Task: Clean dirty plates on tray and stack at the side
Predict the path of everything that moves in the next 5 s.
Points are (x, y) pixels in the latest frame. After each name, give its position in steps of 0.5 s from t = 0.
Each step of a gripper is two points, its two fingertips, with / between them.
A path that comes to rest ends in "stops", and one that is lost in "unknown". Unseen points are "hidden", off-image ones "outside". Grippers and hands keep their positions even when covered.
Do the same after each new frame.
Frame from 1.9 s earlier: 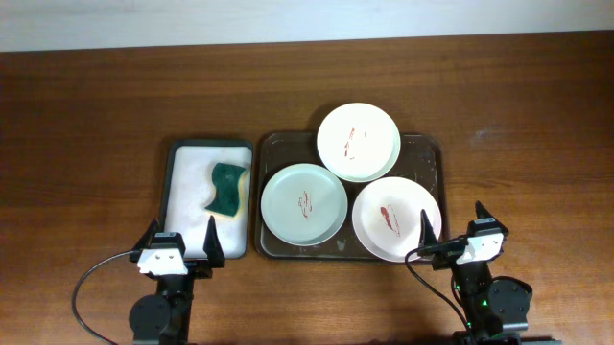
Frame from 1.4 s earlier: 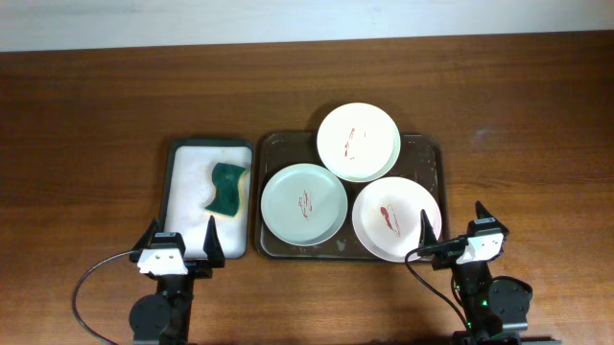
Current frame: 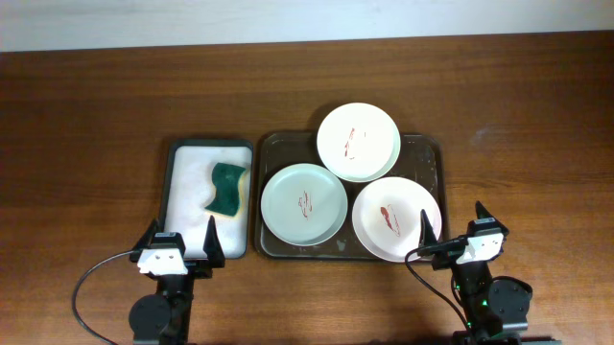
green and yellow sponge: (226, 190) (226, 190) (226, 190) (226, 190) (226, 190) (226, 190) (226, 193) (229, 194) (264, 196) (292, 206) (295, 207)
robot's left gripper: (161, 220)/(212, 219) (161, 220)/(212, 219) (165, 224)/(215, 224) (160, 211)/(212, 209) (178, 172)/(225, 171) (218, 188)/(241, 190) (228, 191)/(228, 191) (228, 192)/(228, 192) (252, 185)/(252, 185) (292, 203)/(292, 203) (296, 204)/(296, 204)
robot's right gripper: (424, 211)/(474, 204) (424, 211)/(474, 204) (419, 215)/(468, 205) (411, 207)/(456, 199) (389, 201)/(426, 190) (342, 185)/(372, 174) (331, 198)/(355, 189) (332, 192)/(346, 188) (333, 198)/(333, 198) stops

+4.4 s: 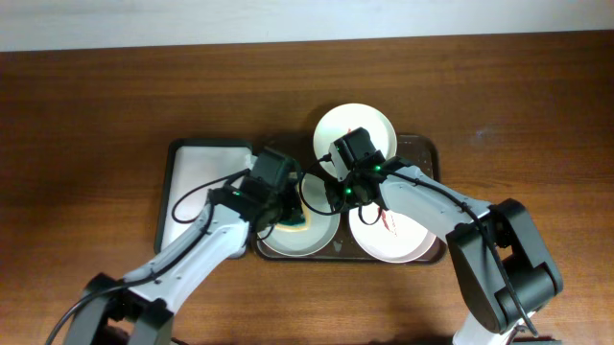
green and yellow sponge: (292, 206) (295, 207) (298, 208) (301, 210) hidden (309, 221) (279, 212) (242, 201) (228, 199) stops
pale blue plate: (297, 214) (297, 214) (296, 214) (296, 213) (295, 213) (295, 213) (302, 206) (312, 199) (312, 176) (312, 156) (307, 149)
robot's left gripper: (290, 202)/(290, 202) (299, 204)/(299, 204) (277, 203)/(277, 203) (296, 206)/(296, 206) (273, 204)/(273, 204) (300, 218)/(300, 218) (275, 207)/(275, 207) (219, 182)/(219, 182) (214, 196)/(244, 194) stops
robot's right gripper: (333, 198)/(333, 198) (333, 198)/(334, 198) (331, 198)/(332, 198) (332, 198)/(332, 198) (332, 198)/(332, 198) (332, 198)/(332, 198) (332, 198)/(332, 198) (339, 194)/(339, 194) (349, 157)/(349, 157) (346, 149)/(347, 149) (338, 146)/(338, 146)

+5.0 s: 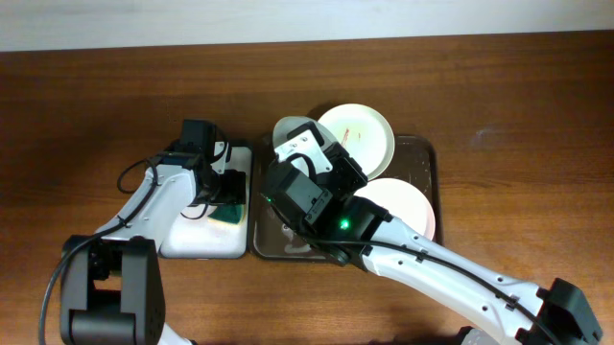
green and yellow sponge: (228, 200) (228, 200) (228, 200) (228, 200) (228, 200) (228, 200) (228, 200) (228, 200) (229, 200) (214, 171) (201, 145)
pale blue plate: (307, 149) (419, 152) (484, 162) (482, 173) stops
pale pink plate: (390, 220) (390, 220) (390, 220) (390, 220) (384, 219) (352, 216) (331, 213) stops
robot's left gripper: (213, 194)/(245, 192) (209, 182)/(242, 181) (209, 184)/(241, 183) (209, 184)/(241, 182) (209, 184)/(241, 183) (224, 185)/(248, 184) (215, 202)/(241, 199) (218, 195)/(246, 191) (233, 199)/(233, 199) (219, 178)/(219, 178) (198, 150)/(198, 150)
robot's right gripper: (338, 146)/(338, 146) (440, 139)/(440, 139) (523, 177)/(528, 181) (430, 217)/(449, 226) (419, 232)/(432, 236) (393, 225)/(393, 225) (370, 211)/(370, 211) (371, 213)/(371, 214) stops

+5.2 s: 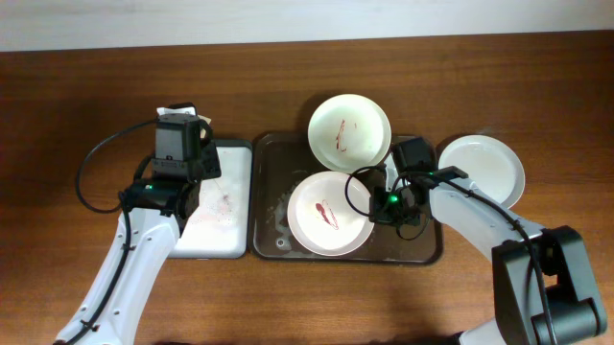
green and yellow sponge: (198, 139) (200, 151) (227, 182) (306, 203) (330, 206) (289, 190) (245, 184) (234, 195) (235, 197) (234, 203) (234, 203)
pale pink plate: (331, 213) (331, 213) (331, 213) (331, 213) (330, 212) (329, 213) (329, 214) (330, 214) (331, 214) (332, 210) (342, 196)
robot's left gripper: (195, 148)/(196, 148) (197, 162)/(198, 162) (230, 184)/(230, 184) (319, 198)/(319, 198) (336, 211)/(336, 211) (300, 199)/(300, 199) (230, 183)/(230, 183) (219, 191)/(249, 190) (227, 184)/(245, 182) (231, 208)/(243, 207) (219, 210)/(253, 207)
robot's right gripper: (371, 216)/(371, 216) (371, 215)/(371, 216) (371, 216)/(371, 216) (371, 216)/(371, 216) (371, 216)/(371, 216) (370, 218)/(370, 218) (367, 216)/(376, 217) (369, 214)/(373, 215) (371, 214)/(372, 215) (372, 218)/(372, 218) (404, 172)/(404, 172)

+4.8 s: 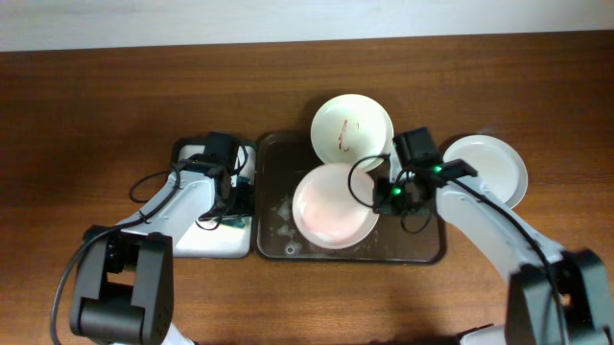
green and yellow sponge: (234, 203) (235, 203) (236, 203) (236, 203) (236, 203) (236, 203) (236, 203) (237, 203) (236, 197) (234, 184) (222, 140)
pale pink plate: (336, 205) (351, 183) (366, 160) (445, 150) (486, 172) stops
cream plate: (352, 133) (352, 133) (353, 133) (353, 133) (353, 133) (353, 133) (348, 159) (342, 191) stops
robot's left gripper: (222, 209)/(252, 206) (219, 210)/(253, 207) (219, 210)/(253, 206) (219, 210)/(253, 206) (219, 210)/(253, 206) (219, 210)/(253, 207) (219, 210)/(253, 206) (225, 189)/(256, 186) (238, 190)/(238, 190) (232, 170)/(232, 170) (217, 122)/(217, 122)
robot's right gripper: (378, 204)/(378, 204) (409, 161)/(409, 161) (390, 155)/(390, 155) (493, 157)/(494, 157) (472, 133)/(487, 144) (394, 129)/(410, 129) (391, 168)/(391, 168) (382, 190)/(382, 190) stops

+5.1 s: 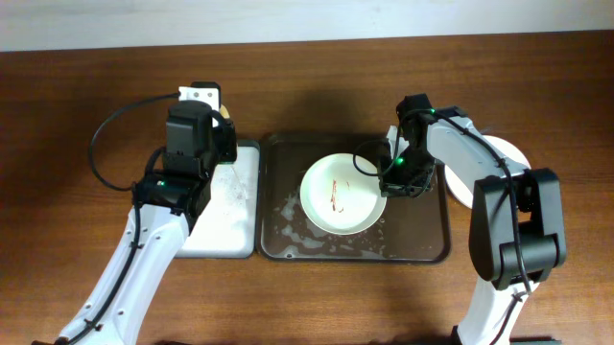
green and yellow sponge: (219, 129) (225, 169) (308, 165) (346, 192) (308, 192) (240, 197) (234, 201) stops
cream plate: (343, 194) (343, 194) (343, 194) (343, 195) (343, 194) (351, 185) (364, 188) (365, 183) (374, 160) (381, 151) (386, 146)
robot's left gripper: (215, 120)/(215, 120) (220, 150)/(220, 150) (313, 152)/(313, 152) (355, 178)/(355, 178) (318, 178)/(318, 178) (233, 180)/(233, 180) (221, 187)/(249, 186) (208, 194)/(252, 192) stops
robot's right gripper: (383, 195)/(383, 195) (383, 194)/(383, 194) (383, 194)/(383, 194) (384, 195)/(384, 195) (383, 196)/(383, 196) (401, 172)/(401, 172) (394, 174)/(409, 173) (401, 188)/(402, 188) (419, 151)/(419, 151) (395, 133)/(395, 133) (454, 140)/(454, 140)

